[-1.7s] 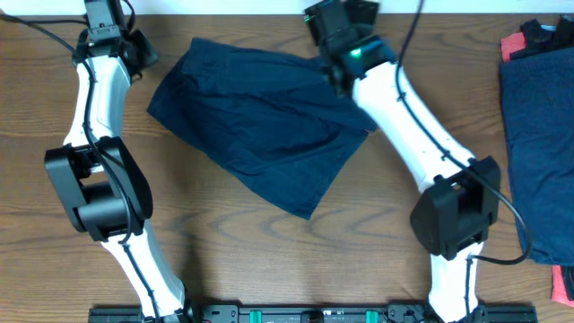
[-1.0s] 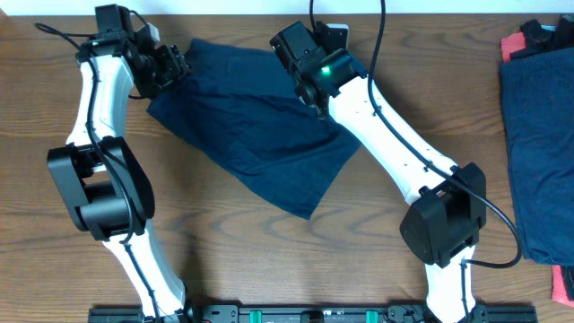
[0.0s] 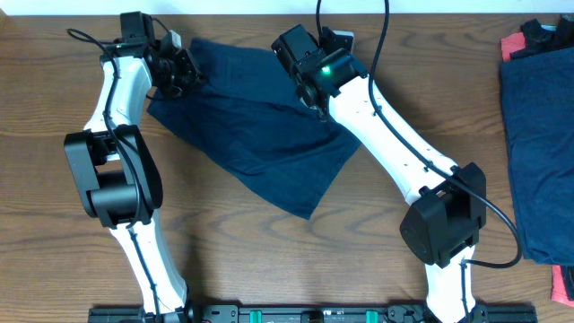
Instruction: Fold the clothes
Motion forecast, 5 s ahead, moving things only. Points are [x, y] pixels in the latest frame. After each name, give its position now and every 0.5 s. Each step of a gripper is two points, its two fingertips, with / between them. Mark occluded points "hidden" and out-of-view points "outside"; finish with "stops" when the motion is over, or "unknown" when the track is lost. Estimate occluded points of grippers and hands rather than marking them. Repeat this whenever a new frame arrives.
navy blue shorts: [262, 119] [247, 121] [233, 123] [212, 125] [204, 125] [201, 127] [199, 128] [199, 128] [200, 130] [235, 135] [288, 138]
robot's left gripper: [205, 81]/[206, 80] [175, 63]/[176, 63] [145, 78]/[145, 77] [106, 98]/[108, 97] [99, 107]/[100, 106] [68, 127]/[94, 104] [89, 110]/[97, 102] [117, 113]/[118, 112] [123, 132]/[135, 123] [128, 143]/[140, 133] [132, 126]/[143, 115]
robot's right gripper: [338, 86]/[338, 86] [340, 92]/[340, 92] [294, 127]/[294, 127] [295, 154]/[295, 154] [283, 164]/[283, 164] [260, 175]/[289, 172] [286, 115]/[295, 114] [267, 152]/[267, 152] [278, 166]/[278, 166] [326, 160]/[326, 160] [396, 150]/[396, 150]

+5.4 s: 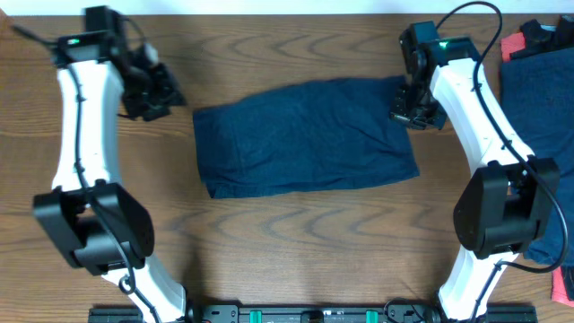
navy blue shorts: [309, 139] [309, 139] [309, 139] [309, 140] [305, 143] [291, 144] [291, 144] [291, 144] [291, 144] [291, 144] [276, 145]
robot's left gripper: [174, 113]/[188, 105] [212, 144]/[213, 144] [219, 158]/[220, 158] [221, 161]/[222, 161] [215, 151]/[216, 151] [189, 144]/[193, 141] [194, 117]/[204, 113] [206, 117]/[207, 117] [212, 134]/[212, 134] [203, 141]/[205, 140] [170, 144]/[182, 138]
robot's right gripper: [411, 126]/[411, 126] [384, 120]/[386, 120] [383, 153]/[383, 153] [391, 163]/[391, 163] [407, 185]/[407, 185] [416, 162]/[416, 162] [334, 99]/[352, 101] [349, 122]/[350, 122] [366, 132]/[366, 132] [383, 137]/[383, 137] [408, 140]/[408, 140]

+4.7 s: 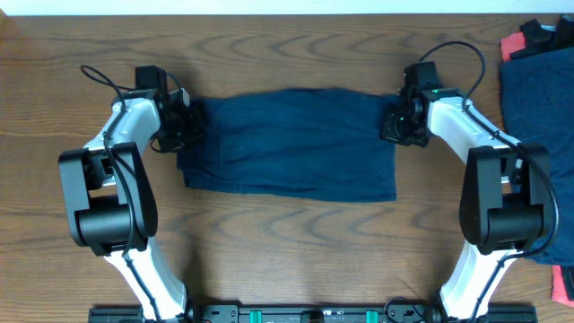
navy blue shorts: [291, 144] [265, 145] [265, 145] [265, 145] [265, 145] [275, 147] [299, 153] [323, 158] [290, 160] [291, 166] [308, 171]
robot's left gripper: [197, 142]/[201, 140] [153, 132]/[180, 120] [111, 138]/[146, 118] [128, 156]/[154, 135] [146, 160]/[167, 141] [186, 162]/[187, 162] [237, 165]/[238, 165] [227, 165]/[227, 165] [195, 145]/[196, 145] [200, 157]/[201, 157] [254, 170]/[255, 170]
robot's right gripper: [392, 138]/[392, 138] [414, 135]/[414, 135] [394, 127]/[435, 140] [368, 138]/[410, 142] [363, 139]/[405, 141] [360, 138]/[393, 139] [345, 151]/[376, 152] [348, 151]/[382, 153] [355, 159]/[371, 161] [345, 165]/[361, 168] [343, 164]/[358, 168]

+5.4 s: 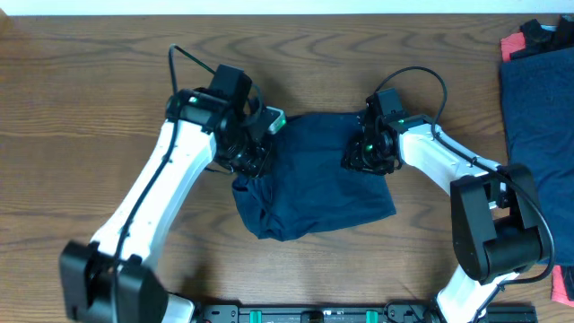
navy blue shorts: [315, 175] [320, 175] [324, 175] [329, 175] [335, 176] [343, 180] [337, 176] [319, 165] [326, 173] [352, 184] [350, 184]
robot's left gripper: [267, 172]/[268, 172] [272, 166]/[273, 166] [304, 169]/[305, 170] [312, 168]/[313, 169] [317, 163]/[318, 164] [332, 172]/[333, 174] [292, 163]/[293, 164] [264, 135]/[265, 135] [285, 143]/[286, 144] [322, 163]/[323, 164] [306, 156]/[307, 157]
robot's right gripper: [343, 165]/[359, 168] [343, 164]/[359, 168] [338, 165]/[356, 169] [340, 166]/[358, 171] [375, 158]/[395, 165] [384, 161]/[404, 168] [412, 169]/[431, 176] [412, 169]/[431, 176] [410, 169]/[429, 176] [409, 177]/[428, 184] [428, 185]/[436, 187]

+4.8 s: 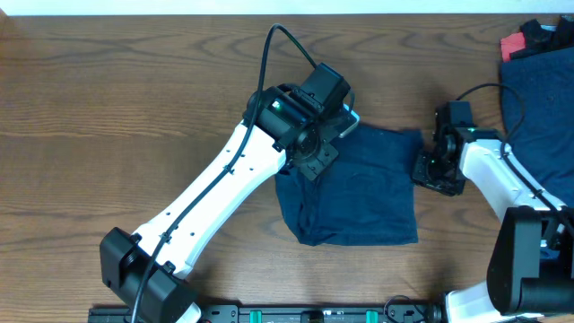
navy blue shorts: [350, 184] [350, 184] [353, 186] [352, 187] [352, 187] [352, 187] [352, 187] [352, 187] [355, 182] [366, 177] [398, 170]
robot's left gripper: [311, 159]/[312, 160] [315, 159]/[316, 160] [332, 164]/[336, 168] [355, 176]/[362, 185] [278, 132]/[308, 142] [220, 136]/[257, 136] stops
robot's right gripper: [417, 181]/[435, 187] [429, 182]/[433, 183] [426, 192]/[428, 192] [422, 190]/[425, 191] [407, 155]/[437, 165] [366, 162]/[397, 170] [346, 167]/[376, 172] [349, 174]/[366, 177] [359, 173]/[359, 173] [364, 149]/[364, 149] [365, 128]/[365, 128]

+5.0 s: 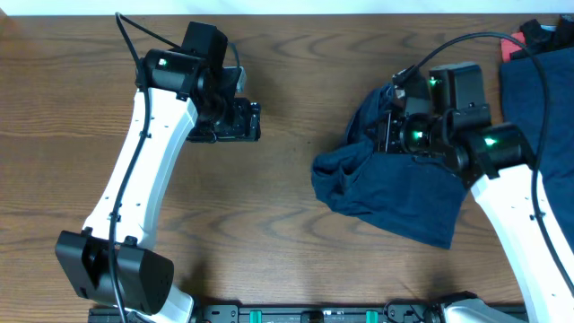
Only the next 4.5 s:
navy blue shorts: [398, 170] [409, 175] [433, 185] [458, 190] [476, 195] [476, 196] [472, 196] [471, 196] [474, 196] [476, 196]
robot's right gripper: [365, 128]/[365, 128] [394, 148]/[394, 148] [448, 164]/[448, 164] [512, 177]/[512, 177] [536, 183]/[536, 183] [533, 172]/[533, 172] [520, 181]/[520, 181] [528, 188]/[528, 188] [524, 181]/[524, 181] [513, 175]/[528, 188]

